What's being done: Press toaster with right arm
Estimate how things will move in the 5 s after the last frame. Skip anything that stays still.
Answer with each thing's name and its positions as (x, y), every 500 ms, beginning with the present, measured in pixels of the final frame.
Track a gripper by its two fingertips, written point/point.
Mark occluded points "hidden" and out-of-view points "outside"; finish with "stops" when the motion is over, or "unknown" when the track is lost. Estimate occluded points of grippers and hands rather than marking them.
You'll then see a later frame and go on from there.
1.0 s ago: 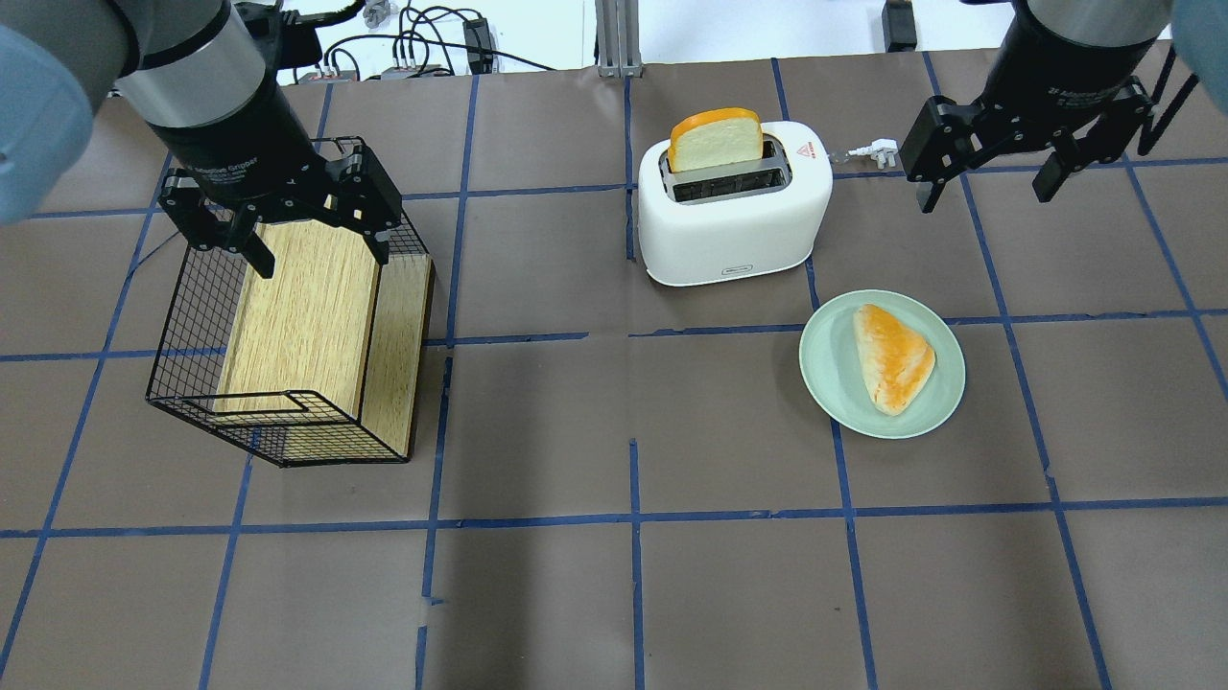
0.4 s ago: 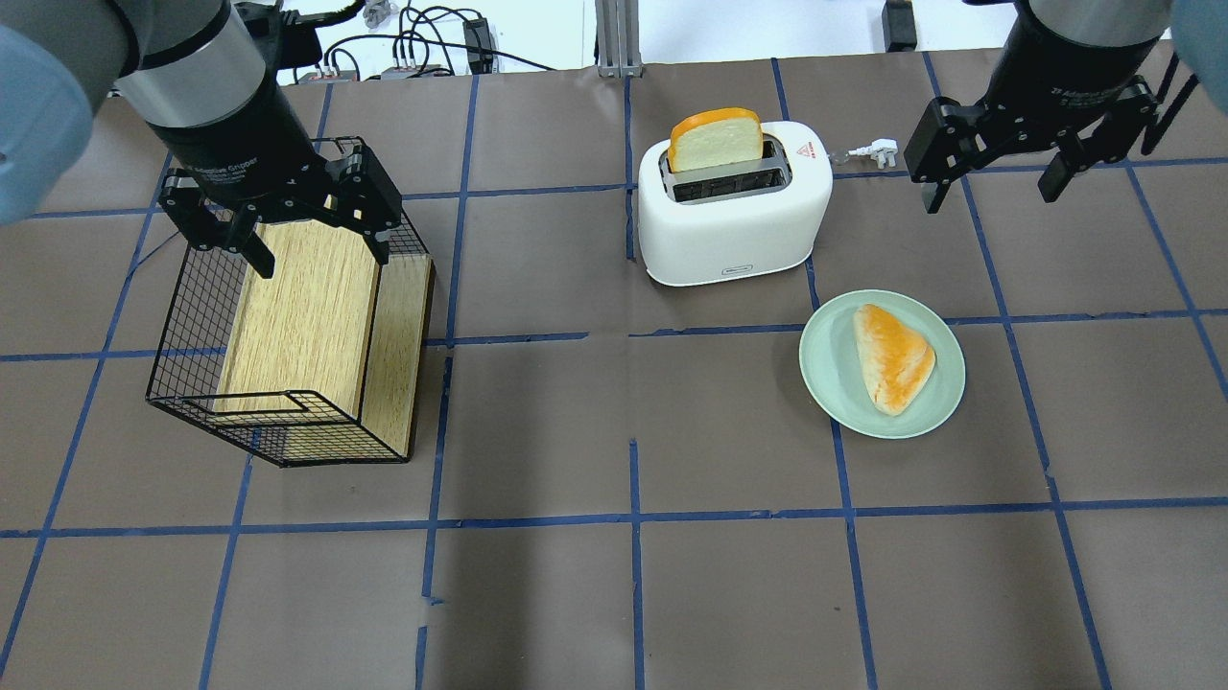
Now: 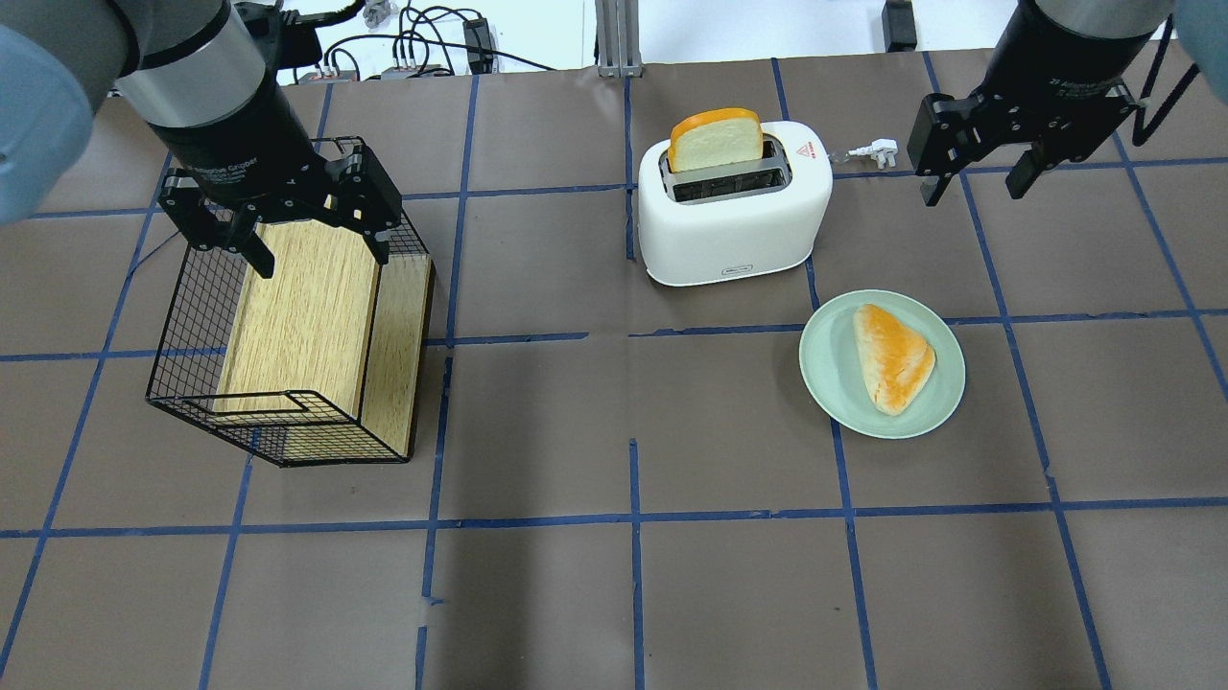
robot's right gripper: (926, 196)/(1015, 189) (945, 166)/(951, 166) (904, 133)/(904, 133) (872, 120)/(873, 120) (855, 138)/(856, 138) (846, 149)/(847, 149) (842, 161)/(842, 161) (838, 172)/(838, 172) (833, 182)/(833, 182) (832, 184)/(832, 184) (849, 146)/(869, 147)

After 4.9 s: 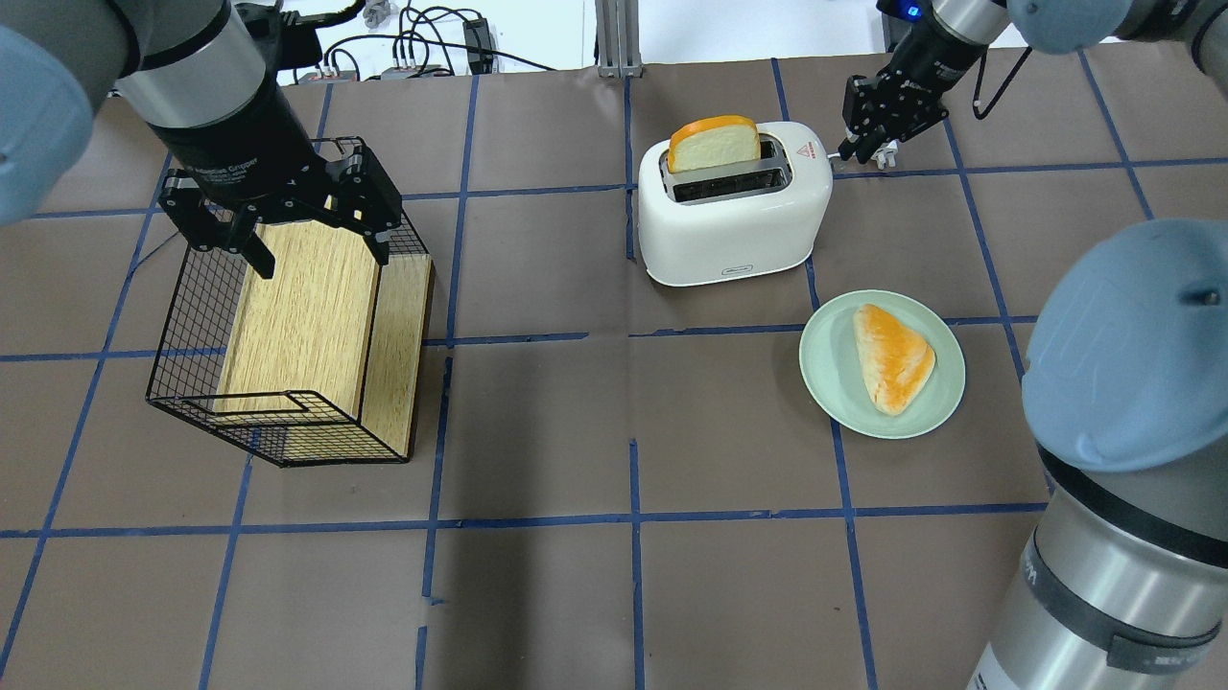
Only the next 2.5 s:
robot's right gripper: (844, 156)/(857, 158) (854, 101)/(922, 83) (846, 67)/(938, 43) (863, 109)/(961, 83) (897, 201)/(998, 176) (918, 203)/(1022, 181)

